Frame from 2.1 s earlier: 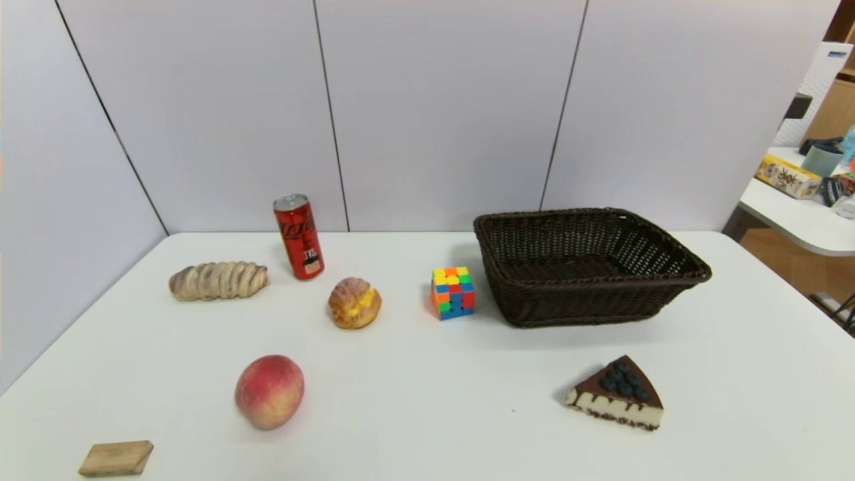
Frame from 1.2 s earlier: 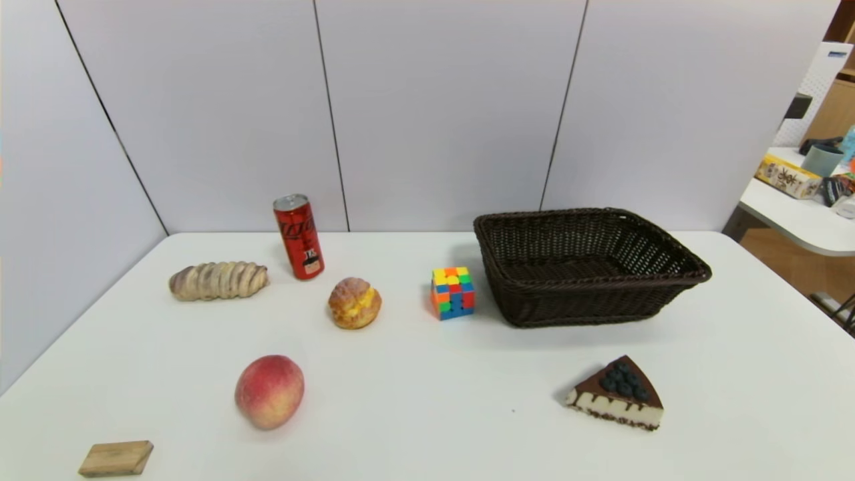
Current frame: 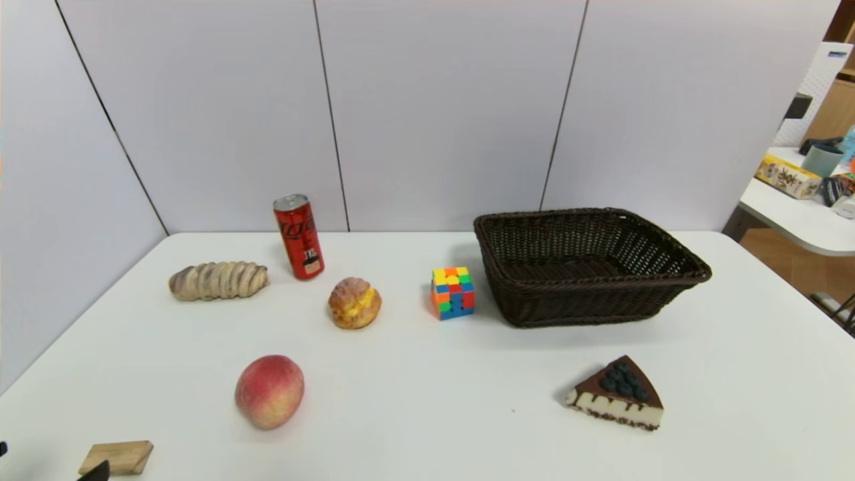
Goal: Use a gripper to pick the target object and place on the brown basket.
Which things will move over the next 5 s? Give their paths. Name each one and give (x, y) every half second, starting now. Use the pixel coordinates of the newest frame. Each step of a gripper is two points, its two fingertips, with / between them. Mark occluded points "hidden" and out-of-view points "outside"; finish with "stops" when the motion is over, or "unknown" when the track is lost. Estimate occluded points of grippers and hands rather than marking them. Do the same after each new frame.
red cola can: (299, 237) (299, 237) (299, 237) (299, 237) (299, 237) (298, 236) (296, 236) (294, 235) (303, 225) (328, 201) (354, 176)
black gripper: (5, 445)/(107, 461) (89, 369)/(172, 381) (174, 293)/(238, 301) (236, 240)/(288, 245) (256, 234)/(306, 238) (270, 229)/(318, 233) (273, 228)/(317, 230) (277, 227)/(317, 226) (290, 216)/(328, 215) (316, 193)/(356, 193) (342, 170)/(383, 170)

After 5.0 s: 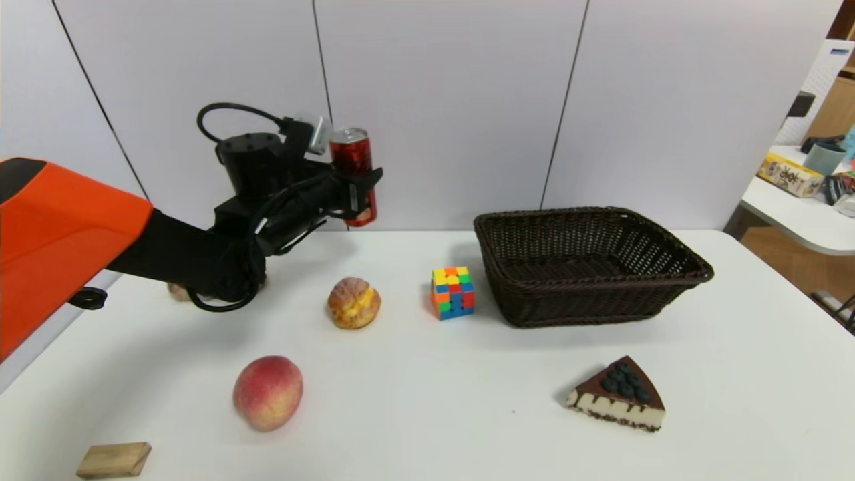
red cola can: (354, 176) (434, 157) (519, 165) (555, 208) (558, 230) (555, 237) (549, 244) stops
black gripper: (342, 170)/(383, 170) (425, 153)/(466, 152) (513, 161)/(554, 162) (549, 204)/(588, 208) (552, 225)/(589, 230) (550, 225)/(591, 233) (547, 218)/(597, 230) (487, 217)/(542, 231) (358, 223)/(418, 237) (230, 229)/(295, 243) (112, 267)/(192, 284)

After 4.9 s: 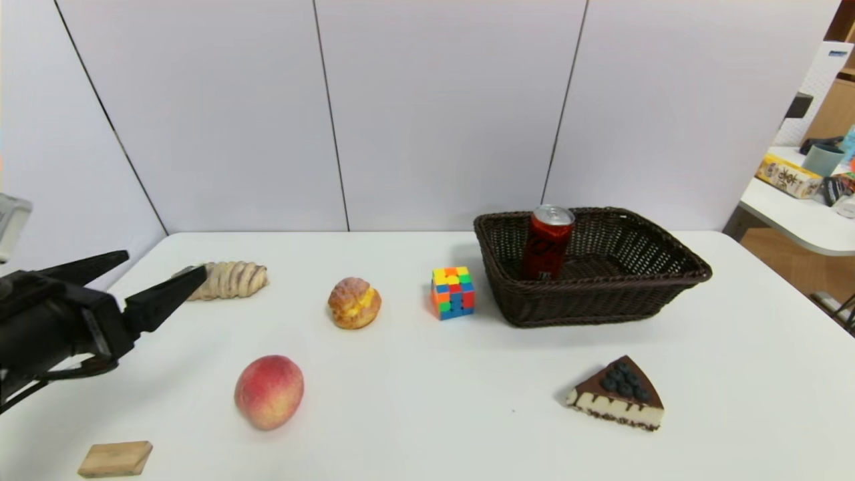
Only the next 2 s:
black gripper: (128, 254)/(206, 269) (15, 350)/(106, 385) (4, 432)/(94, 473) outside outside

